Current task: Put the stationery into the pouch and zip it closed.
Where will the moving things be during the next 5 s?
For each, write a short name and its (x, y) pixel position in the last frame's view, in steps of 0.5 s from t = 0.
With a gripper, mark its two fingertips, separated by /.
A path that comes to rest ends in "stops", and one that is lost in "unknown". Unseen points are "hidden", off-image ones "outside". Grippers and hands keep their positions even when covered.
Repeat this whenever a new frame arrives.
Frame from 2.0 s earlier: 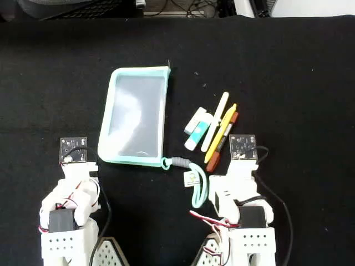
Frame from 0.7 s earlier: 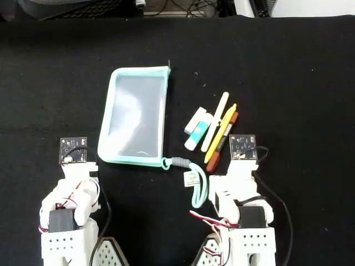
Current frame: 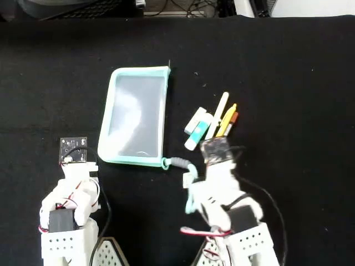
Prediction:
right gripper: (214, 163)/(218, 162) (181, 175)/(185, 172) (175, 168)/(184, 162) (169, 161)/(184, 152) (163, 155)/(184, 141) (165, 158)/(185, 145) (167, 161)/(186, 149) (168, 166)/(186, 154) (167, 175)/(184, 162) (170, 178)/(182, 168) (175, 176)/(182, 170)

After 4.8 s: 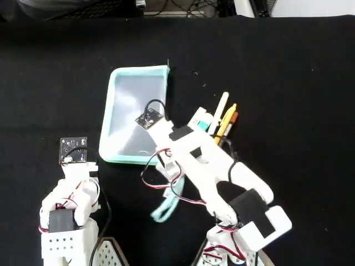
translucent mint zipper pouch: (135, 116) (135, 115) (136, 112) (137, 110) (139, 107) (140, 102) (139, 98) (127, 108) (118, 126) (120, 123) (122, 122)
left gripper: (77, 162)/(80, 162) (77, 162)/(80, 162) (77, 162)/(80, 162) (77, 146)/(80, 146) (77, 130)/(80, 129) (78, 116)/(81, 116) (84, 111)/(87, 111) (89, 122)/(92, 121) (37, 129)/(40, 127) (59, 131)/(76, 132) (82, 134)/(109, 138)
right gripper: (174, 177)/(182, 170) (175, 175)/(181, 171) (172, 169)/(179, 165) (175, 162)/(182, 158) (178, 155)/(184, 151) (174, 135)/(181, 131) (159, 101)/(165, 96) (134, 102)/(140, 96) (127, 135)/(132, 129) (132, 138)/(137, 132) (136, 140)/(141, 134)

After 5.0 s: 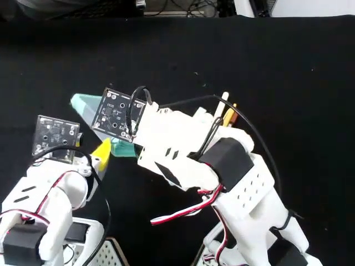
translucent mint zipper pouch: (122, 122) (123, 126) (124, 125) (127, 121) (124, 118) (122, 118) (123, 118) (128, 122) (133, 126) (132, 134) (130, 143)
left gripper: (82, 134)/(109, 138) (83, 136)/(110, 142) (94, 139)/(120, 145) (98, 139)/(124, 146) (100, 141)/(124, 149) (97, 138)/(121, 145) (93, 134)/(117, 139) (90, 129)/(111, 133) (87, 124)/(104, 127) (83, 125)/(104, 128) (80, 128)/(105, 131)
right gripper: (136, 140)/(141, 134) (136, 140)/(141, 134) (136, 140)/(141, 134) (137, 141)/(142, 134) (138, 141)/(142, 134) (138, 142)/(142, 136) (139, 143)/(144, 136) (145, 140)/(150, 133) (151, 136)/(156, 130) (147, 137)/(152, 130) (140, 138)/(145, 132)

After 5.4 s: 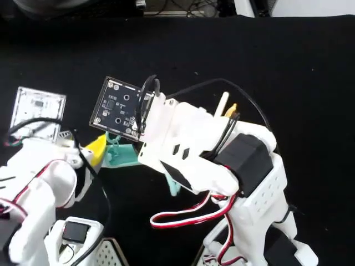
translucent mint zipper pouch: (128, 151) (128, 153) (129, 154) (129, 154) (127, 154) (125, 154) (126, 157) (127, 157) (132, 159) (138, 162) (139, 158)
left gripper: (77, 130)/(106, 134) (73, 135)/(109, 142) (69, 149)/(107, 157) (80, 151)/(115, 163) (81, 149)/(106, 158) (82, 148)/(98, 152) (84, 147)/(90, 149) (85, 146)/(89, 149) (81, 145)/(92, 147) (80, 141)/(96, 144) (89, 134)/(101, 137)
right gripper: (135, 140)/(139, 133) (135, 140)/(139, 133) (135, 140)/(139, 133) (135, 140)/(139, 133) (134, 140)/(138, 133) (133, 140)/(138, 133) (141, 152)/(146, 145) (177, 171)/(181, 164) (190, 161)/(195, 154) (196, 147)/(201, 140) (198, 148)/(203, 141)

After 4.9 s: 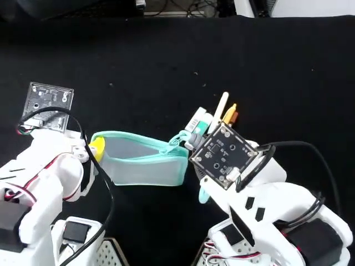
translucent mint zipper pouch: (140, 158) (135, 156) (122, 147) (115, 146) (109, 143) stops
green and white glue stick: (199, 132) (199, 132) (199, 132) (199, 132) (199, 132) (198, 132) (198, 131) (198, 132) (198, 134) (200, 143) (201, 152)
white eraser: (195, 120) (195, 120) (195, 120) (195, 120) (195, 120) (193, 119) (191, 119) (189, 118) (188, 118) stops
left gripper: (90, 135)/(103, 137) (84, 134)/(91, 136) (74, 133)/(79, 135) (64, 133)/(69, 134) (60, 128)/(64, 129) (60, 126)/(65, 127) stops
right gripper: (197, 147)/(202, 141) (201, 149)/(207, 142) (204, 154)/(209, 146) (195, 158)/(203, 147) (170, 167)/(191, 145) (178, 149)/(200, 136) (186, 131)/(208, 126) (192, 118)/(215, 118) (190, 123)/(212, 118) (190, 133)/(212, 123) (191, 142)/(209, 134)

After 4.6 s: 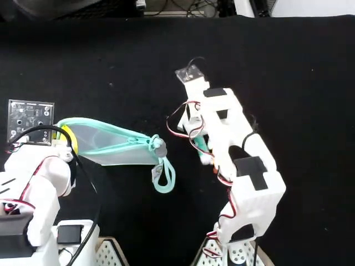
green and white glue stick: (201, 145) (202, 154) (203, 162) (204, 165) (208, 160) hidden hidden (104, 122) (111, 136) (116, 135) (109, 142)
right gripper: (190, 135)/(212, 125) (191, 144)/(209, 136) (193, 154)/(205, 148) (195, 158)/(205, 152) (197, 153)/(208, 147) (176, 123)/(189, 113) (131, 124)/(144, 107) (87, 124)/(99, 102) (93, 139)/(104, 119) (116, 132)/(133, 107) (161, 106)/(197, 72)

